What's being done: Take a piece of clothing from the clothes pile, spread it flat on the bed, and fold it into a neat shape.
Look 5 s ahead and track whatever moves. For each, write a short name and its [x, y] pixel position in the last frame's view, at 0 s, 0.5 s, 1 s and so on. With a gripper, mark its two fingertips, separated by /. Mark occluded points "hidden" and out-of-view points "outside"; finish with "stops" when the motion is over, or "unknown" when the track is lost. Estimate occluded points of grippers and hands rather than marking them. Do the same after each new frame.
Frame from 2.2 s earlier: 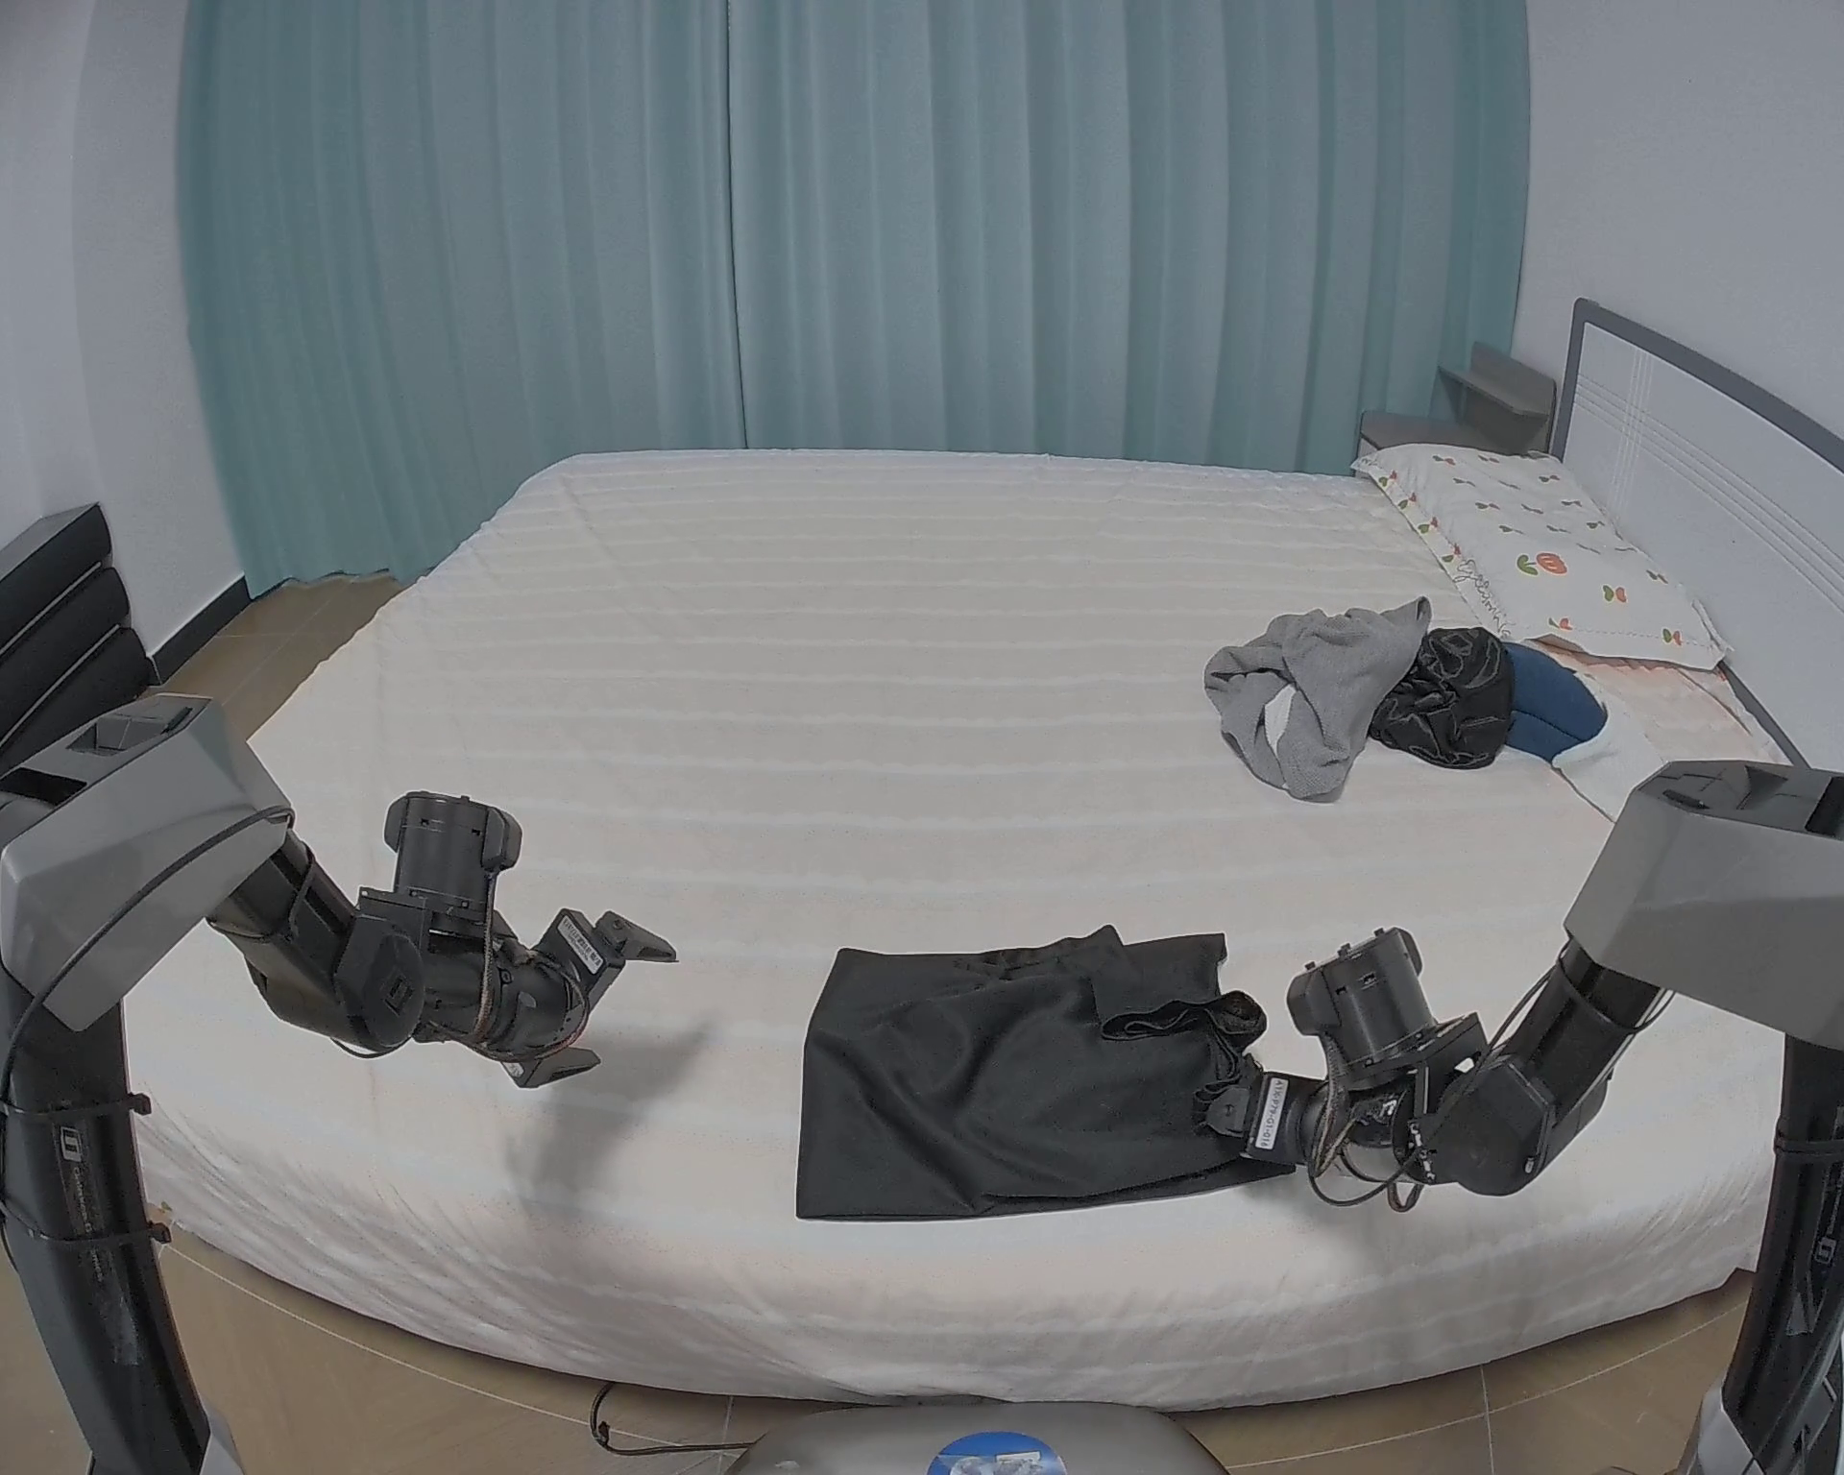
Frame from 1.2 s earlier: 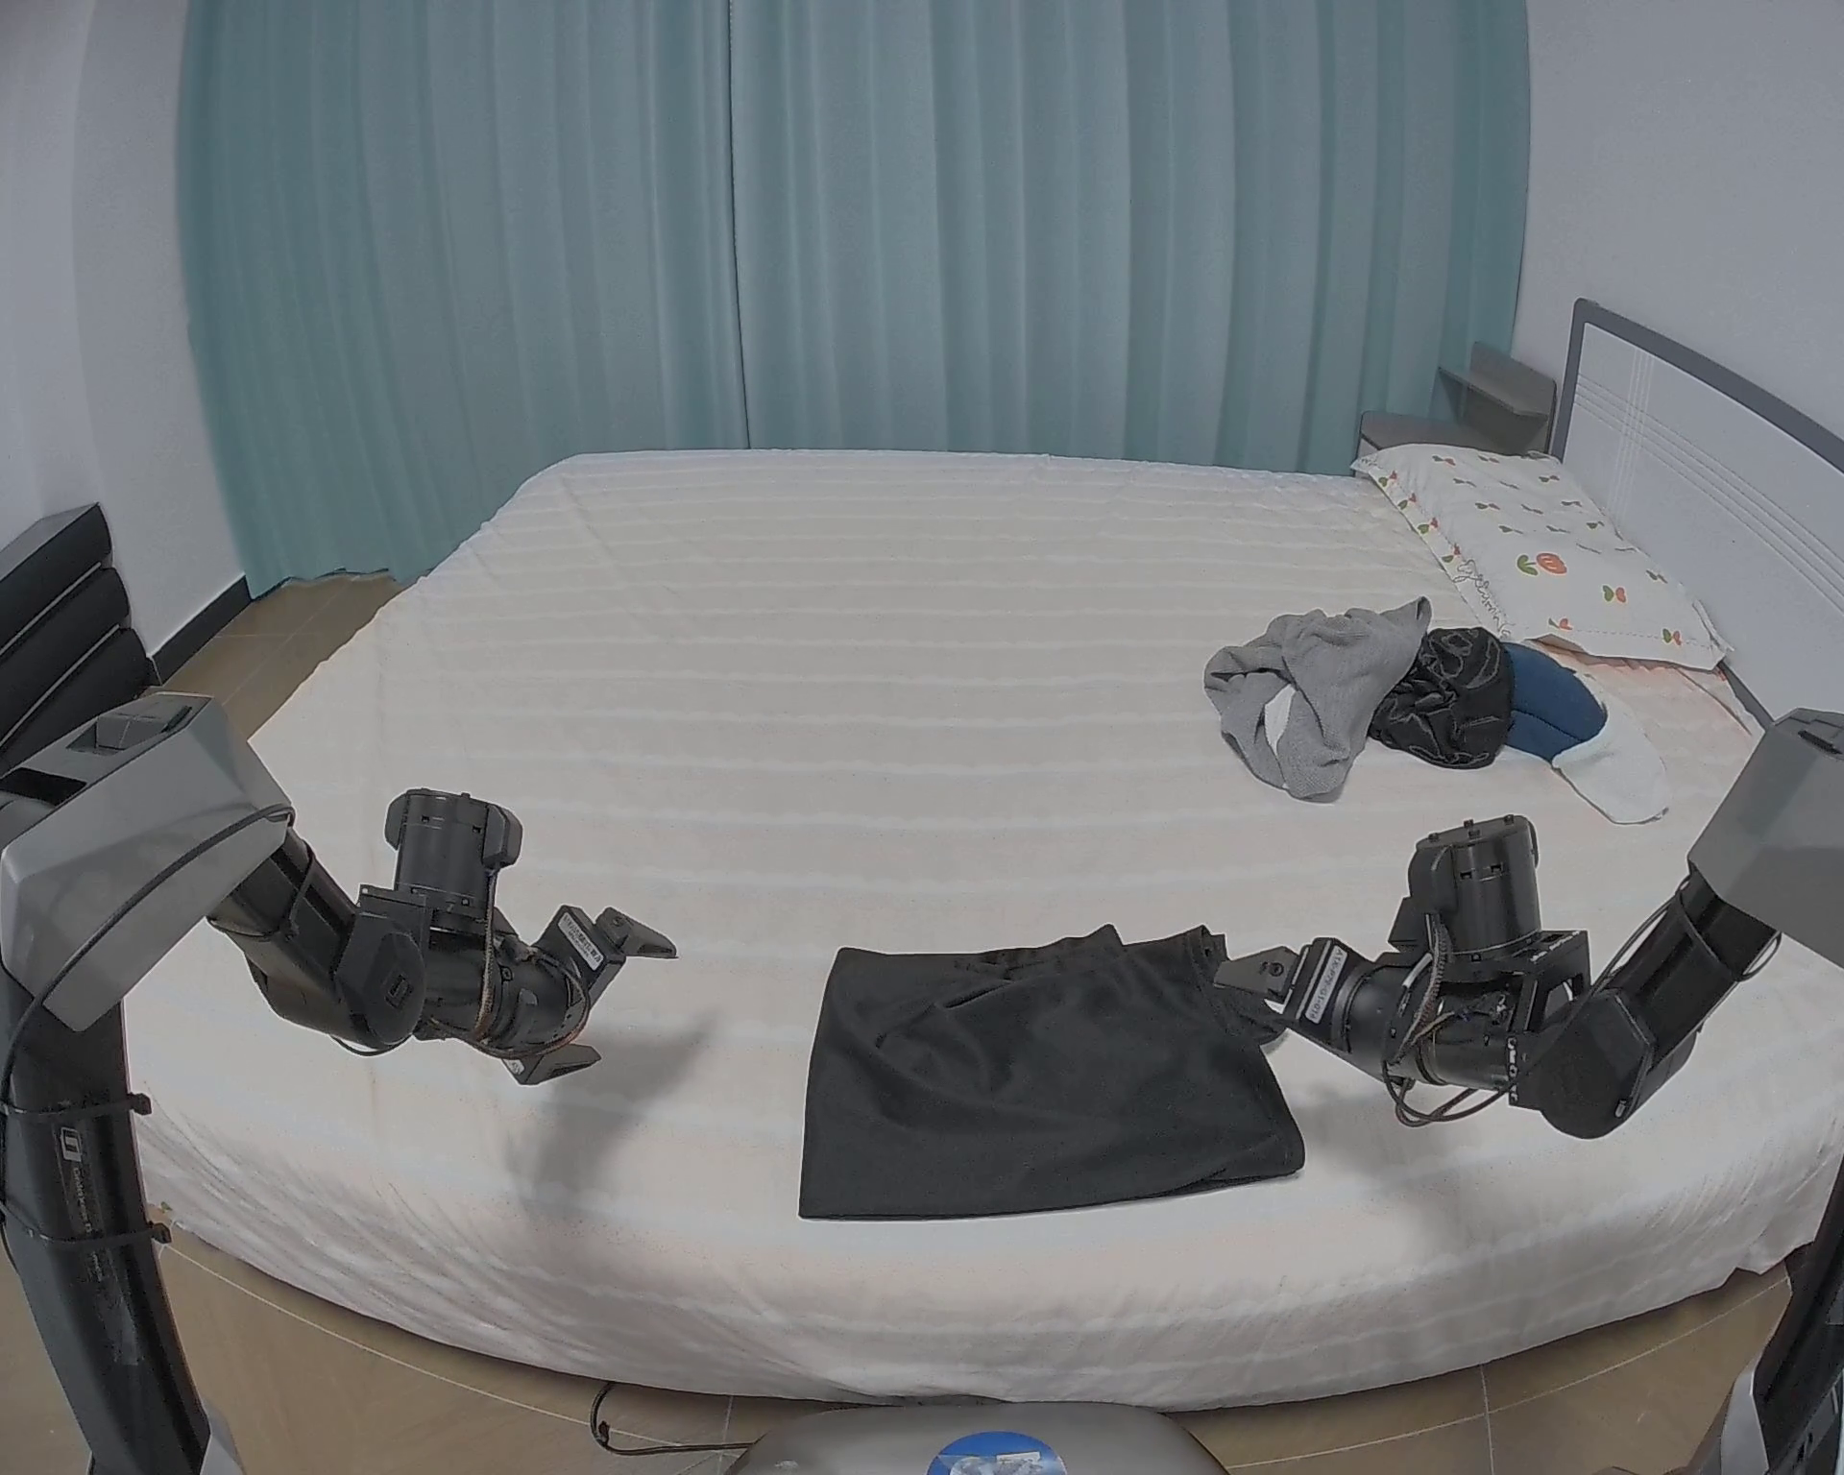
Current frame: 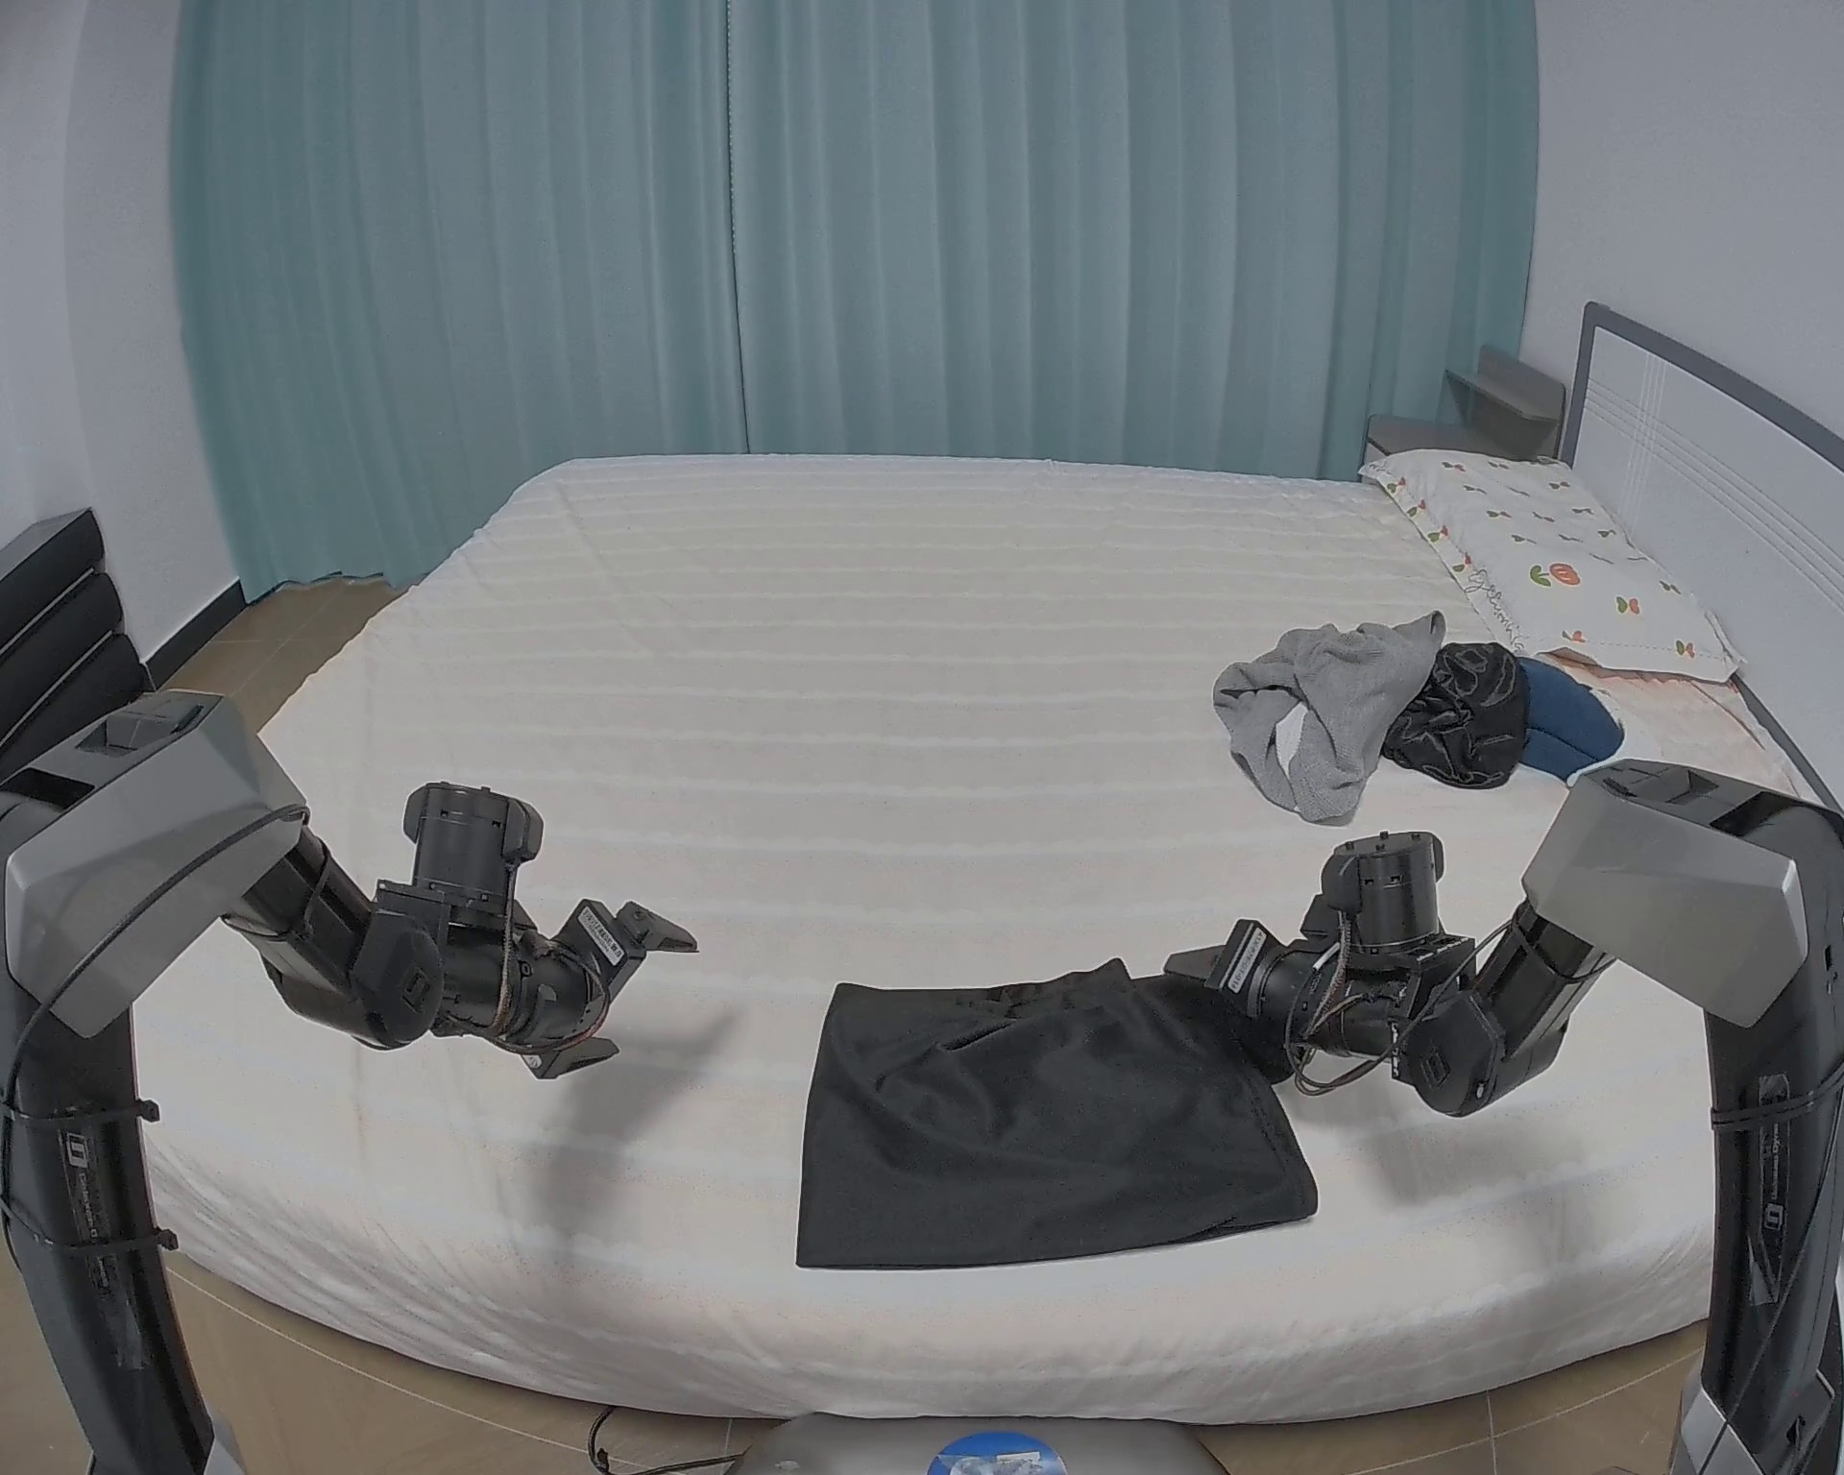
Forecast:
robot's left gripper: [614, 1045]/[690, 947] [621, 1028]/[700, 934] [741, 1033]/[839, 954] [809, 1027]/[883, 974] [811, 983]/[816, 978] [791, 983]/[797, 979] [749, 1024]/[843, 951] [708, 1015]/[791, 927] [680, 993]/[757, 900] stops
robot's right gripper: [1175, 949]/[1215, 983] [1238, 959]/[1242, 963] [1241, 961]/[1244, 965] [1243, 959]/[1247, 963] [1254, 940]/[1257, 944] [1256, 939]/[1259, 943] [1232, 919]/[1287, 982] [1230, 1044]/[1303, 1101] [1246, 1122]/[1295, 1142] [1298, 1139]/[1303, 1140] [1287, 1131]/[1323, 1136]

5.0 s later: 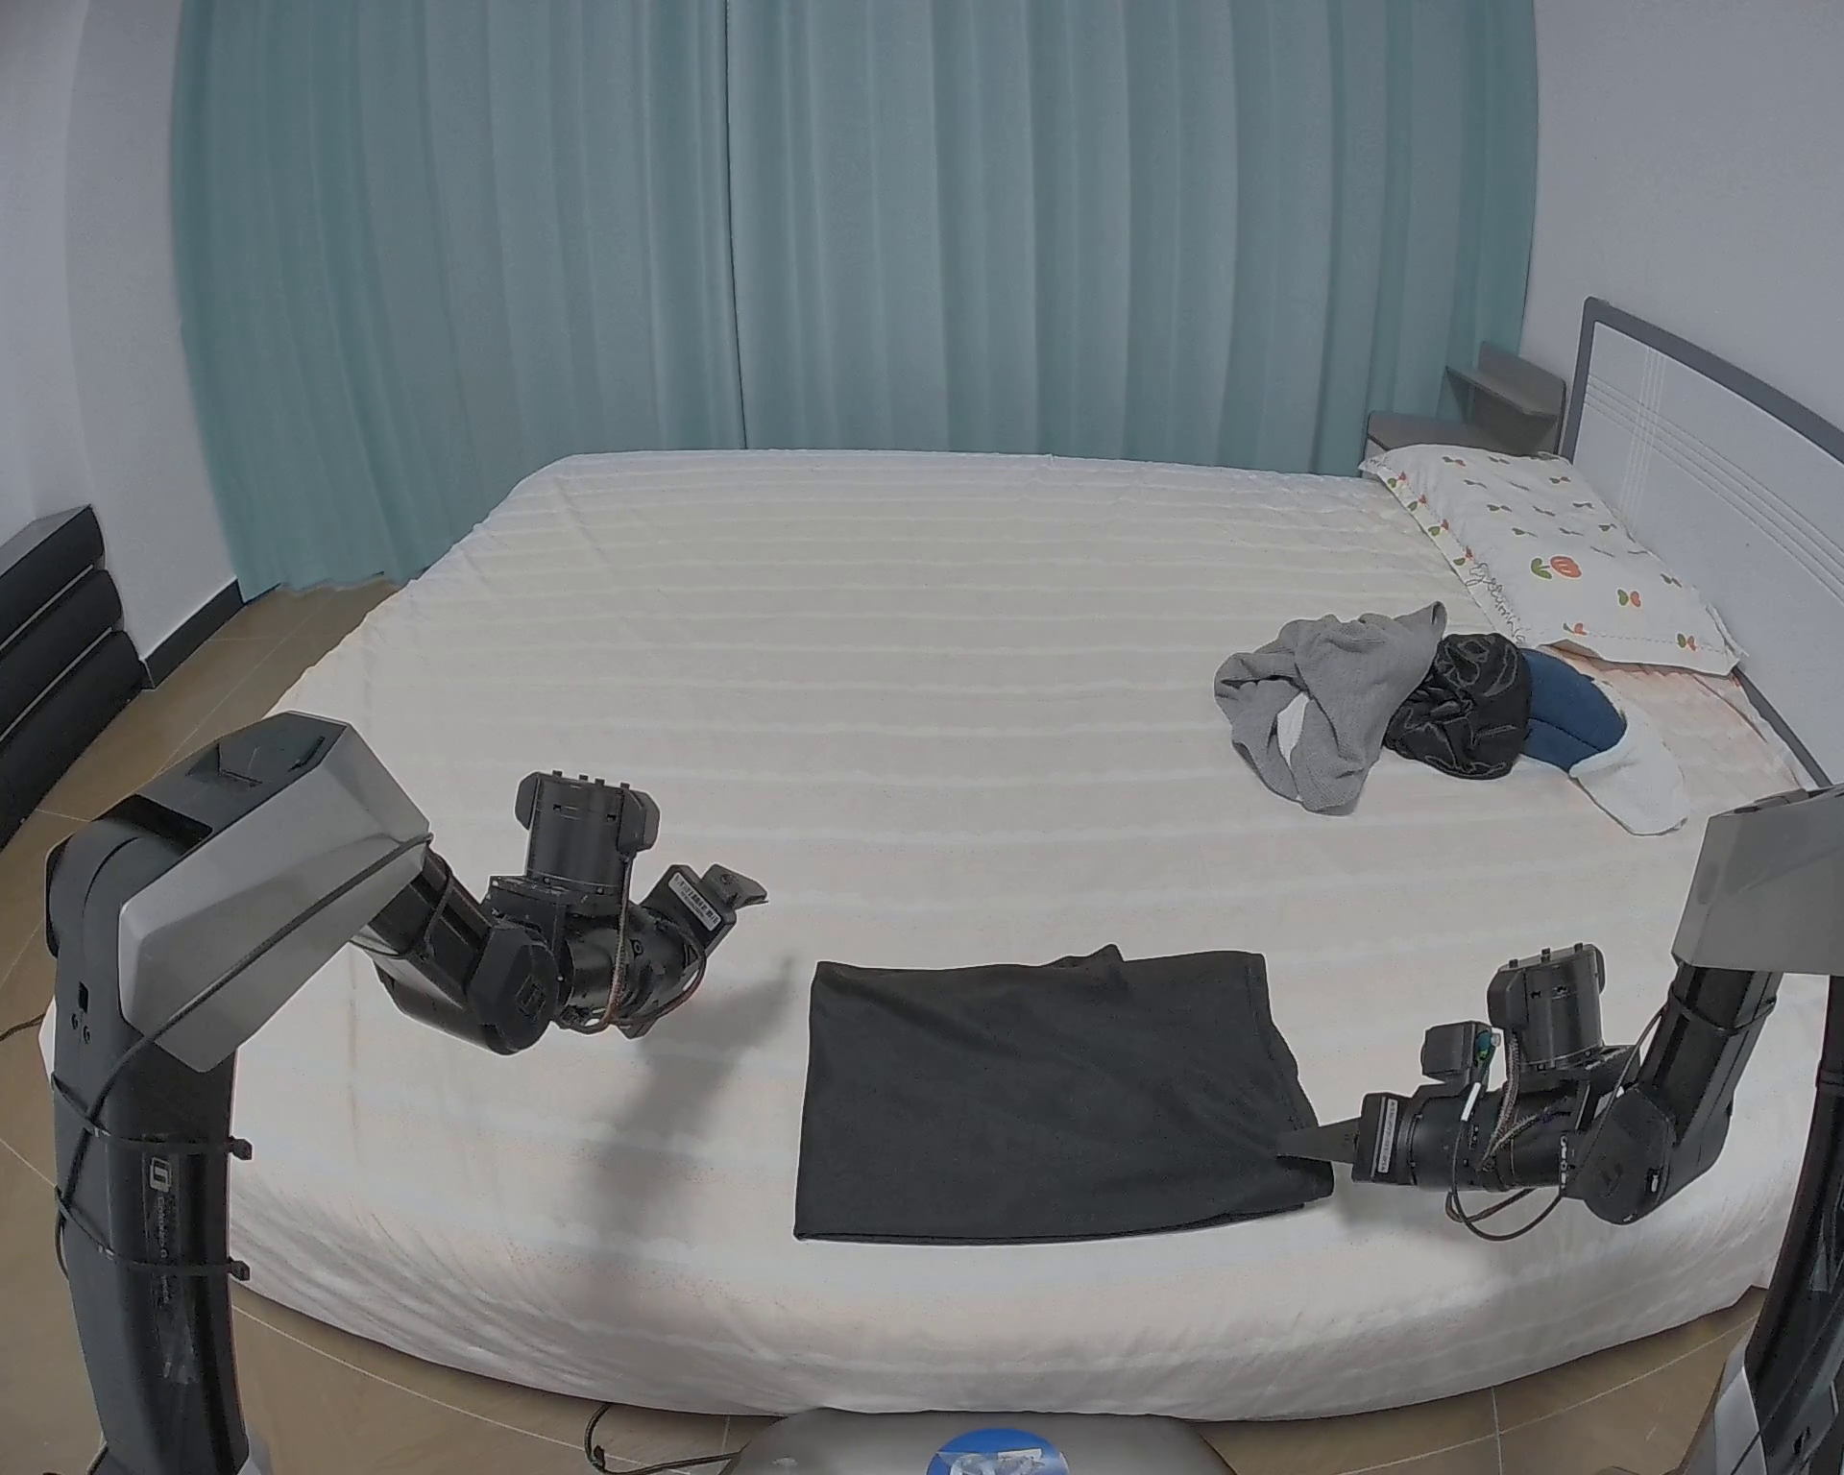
black folded garment: [1052, 1098] [1052, 1098] [1052, 1098] [1053, 1096] [1054, 1095] [1054, 1088] [1053, 1073] [1046, 1061] [1018, 1067] [991, 1072] [980, 1075]
robot's left gripper: [681, 990]/[758, 898] [685, 990]/[762, 898] [690, 996]/[767, 905] [690, 997]/[768, 906] [690, 998]/[768, 908] [689, 1002]/[767, 912] [688, 1005]/[767, 915] [689, 1001]/[767, 910] [703, 1012]/[784, 921] [691, 1034]/[789, 966] [725, 1050]/[823, 991]
robot's right gripper: [1287, 1131]/[1323, 1136] [1247, 933]/[1315, 986] [1202, 904]/[1264, 963] [1245, 929]/[1248, 933] [1253, 925]/[1257, 929] [1240, 901]/[1285, 950] [1273, 855]/[1317, 938] stops

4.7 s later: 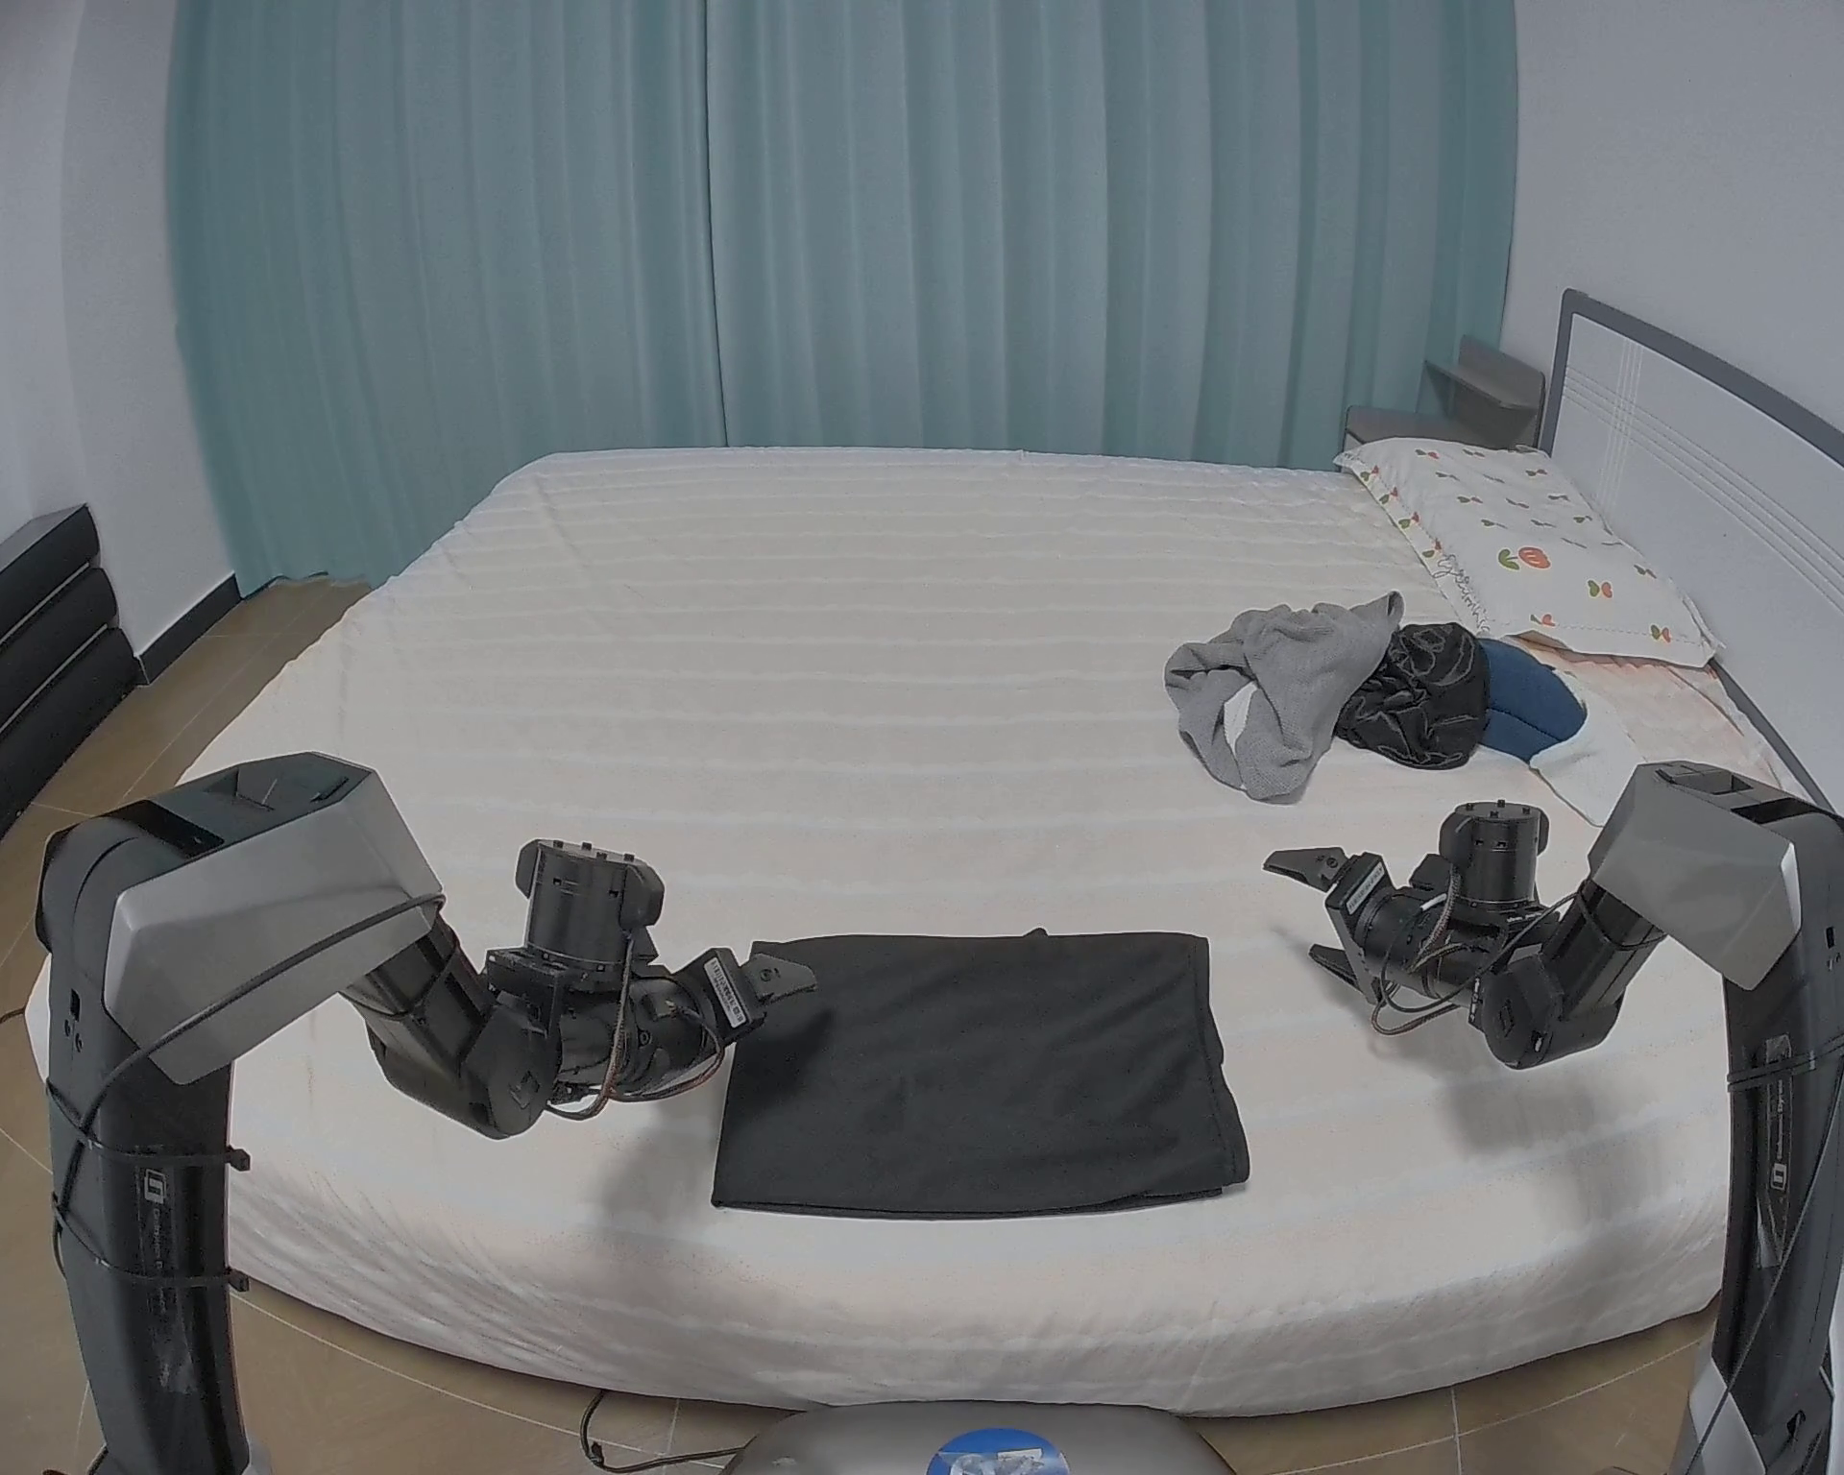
robot's left gripper: [708, 1042]/[806, 981] [732, 1049]/[829, 991] [776, 1036]/[784, 1031] [767, 1038]/[774, 1034] [761, 1032]/[768, 1028] [754, 1031]/[762, 1027] [752, 1031]/[760, 1027] [748, 1026]/[755, 1021] [746, 1024]/[753, 1019] [732, 1045]/[779, 1018] [693, 1049]/[785, 977]
robot's right gripper: [1277, 851]/[1318, 938] [1274, 853]/[1316, 939] [1275, 852]/[1317, 938] [1275, 857]/[1317, 943] [1274, 861]/[1316, 947] [1274, 862]/[1316, 948] [1276, 862]/[1318, 948] [1276, 861]/[1318, 948] [1272, 865]/[1314, 951] [1260, 870]/[1304, 955] [1245, 885]/[1297, 966]

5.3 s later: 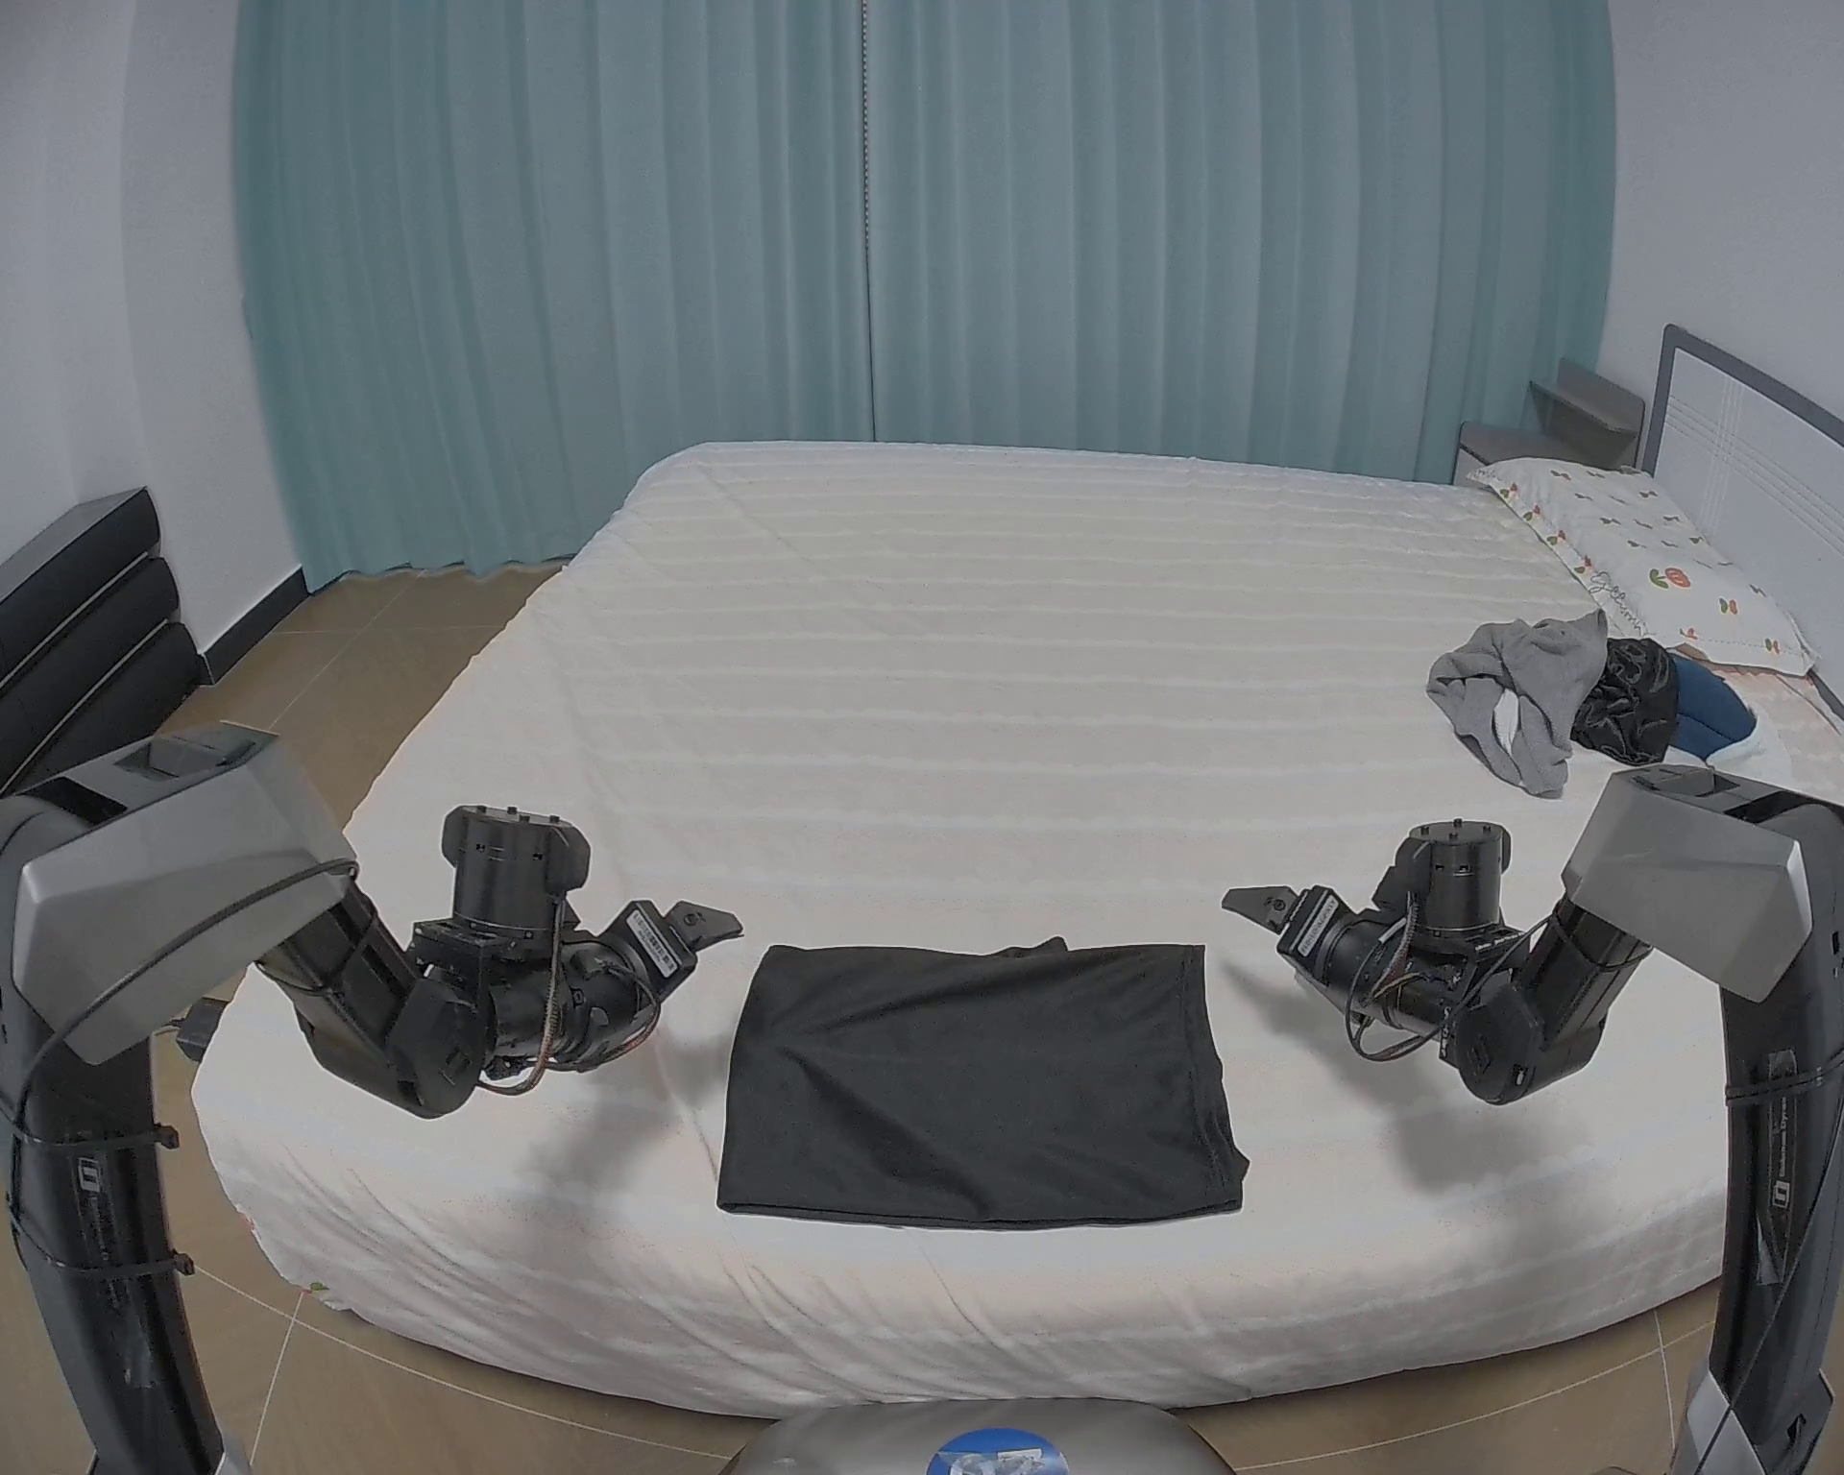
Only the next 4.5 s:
robot's left gripper: [650, 1015]/[736, 931] [535, 945]/[623, 844] [333, 900]/[441, 829] [103, 970]/[210, 950] outside/[85, 1161] outside/[52, 1143] [33, 1207]/[149, 1243] [86, 1227]/[214, 1296] stops
robot's right gripper: [1239, 886]/[1308, 953] [1318, 834]/[1398, 903] [1561, 834]/[1636, 877] [1703, 1118]/[1775, 1092] [1762, 1254]/outside [1794, 1183]/outside [1756, 1214]/outside [1725, 1247]/[1827, 1176] stops

